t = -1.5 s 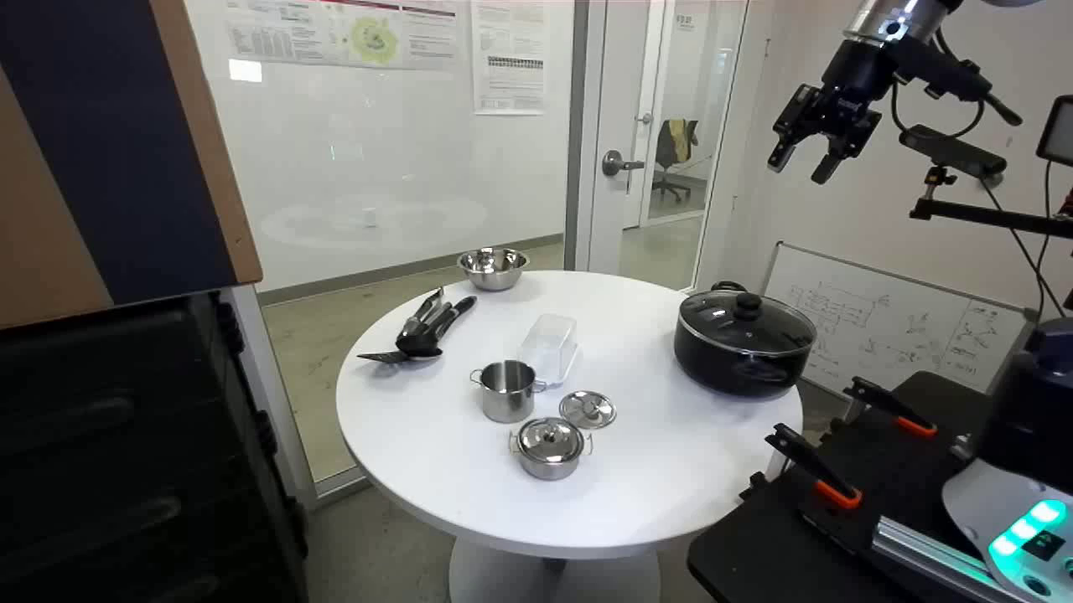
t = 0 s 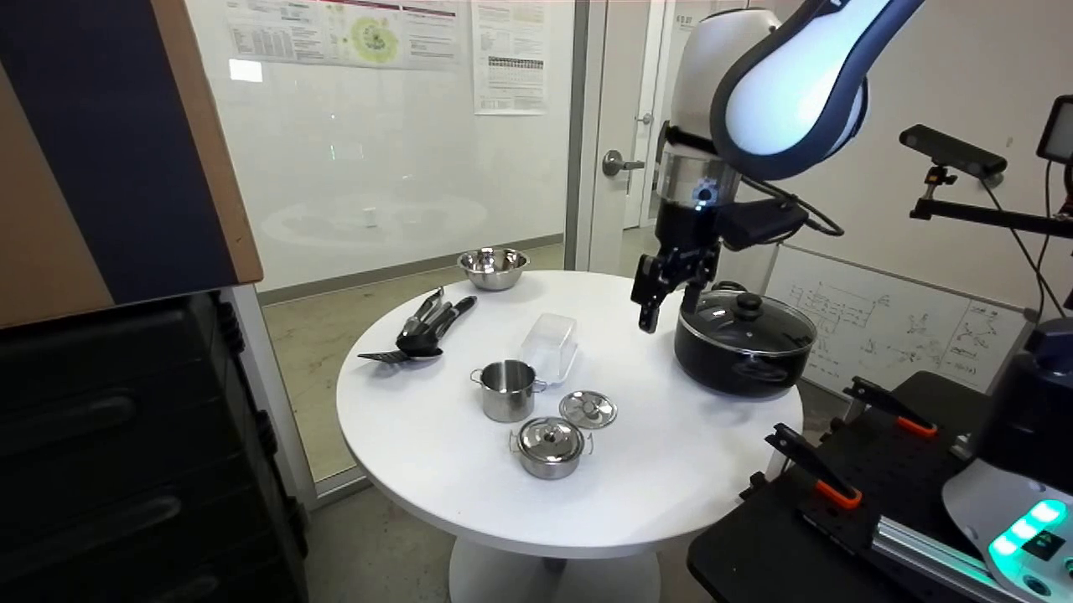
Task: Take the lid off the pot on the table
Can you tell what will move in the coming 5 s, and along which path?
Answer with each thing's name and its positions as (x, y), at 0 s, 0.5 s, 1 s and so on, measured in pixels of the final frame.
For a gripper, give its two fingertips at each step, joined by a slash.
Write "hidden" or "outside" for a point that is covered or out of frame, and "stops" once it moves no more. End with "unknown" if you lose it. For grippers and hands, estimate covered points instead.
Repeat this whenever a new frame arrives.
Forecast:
gripper: (684, 310)/(646, 328) (681, 332)/(642, 352) (672, 351)/(634, 373) (620, 362)/(581, 383) (583, 392)/(544, 416) (553, 413)/(514, 439) (551, 413)/(510, 439) (573, 413)/(532, 438) (579, 411)/(538, 435) (578, 413)/(538, 436) (573, 424)/(550, 438)

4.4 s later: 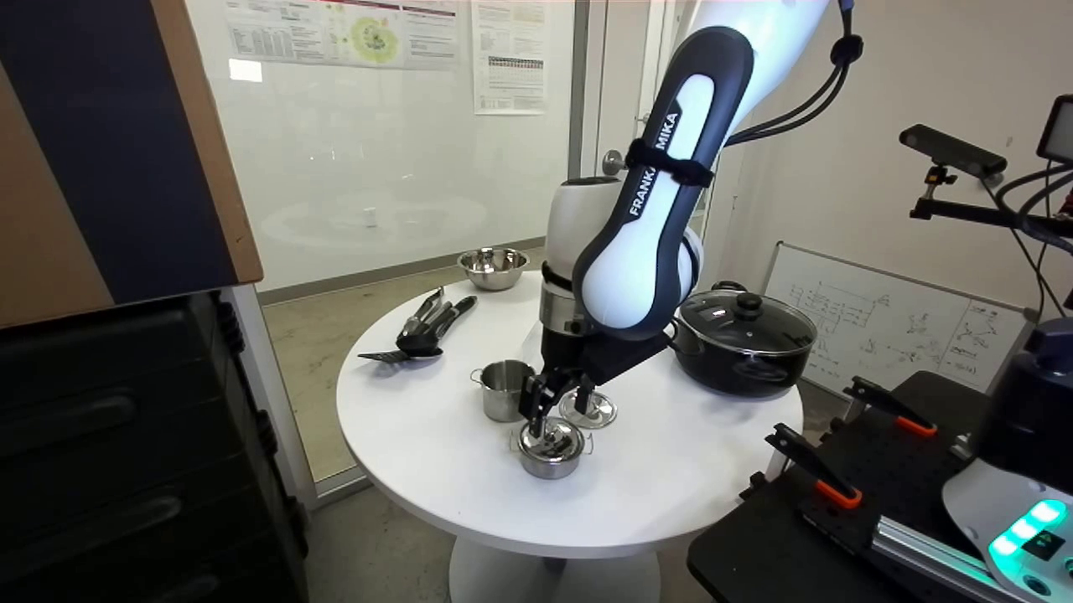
small steel lid with knob: (550, 439) (550, 439) (548, 437) (546, 435) (545, 434) (543, 432) (543, 432) (542, 432) (540, 431) (570, 420) (602, 418)
gripper: (577, 412)/(537, 436) (575, 420)/(548, 437) (560, 431)/(546, 439) (550, 436)/(550, 437) (543, 437)/(537, 441) (557, 418)/(529, 437) (560, 403)/(528, 422) (547, 421)/(533, 429) (541, 422)/(533, 427) (548, 408)/(540, 413) (639, 401)/(632, 406)

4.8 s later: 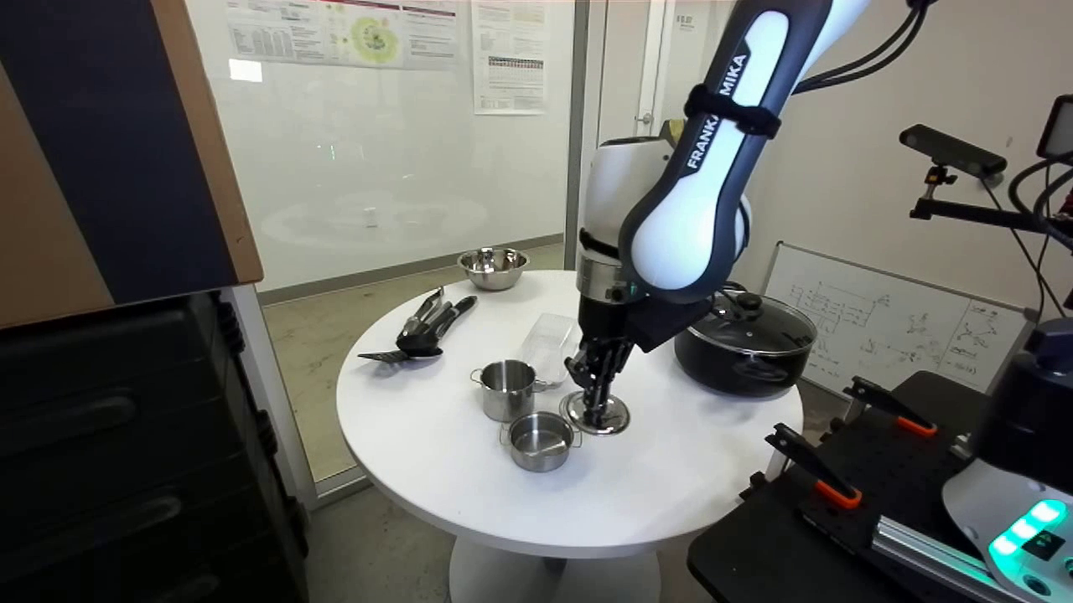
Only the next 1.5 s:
small steel lid with knob: (595, 412) (612, 426) (629, 440) (640, 449)
gripper: (596, 401)/(588, 406) (669, 402)/(661, 407) (655, 438)/(648, 444) (646, 424)/(621, 443)

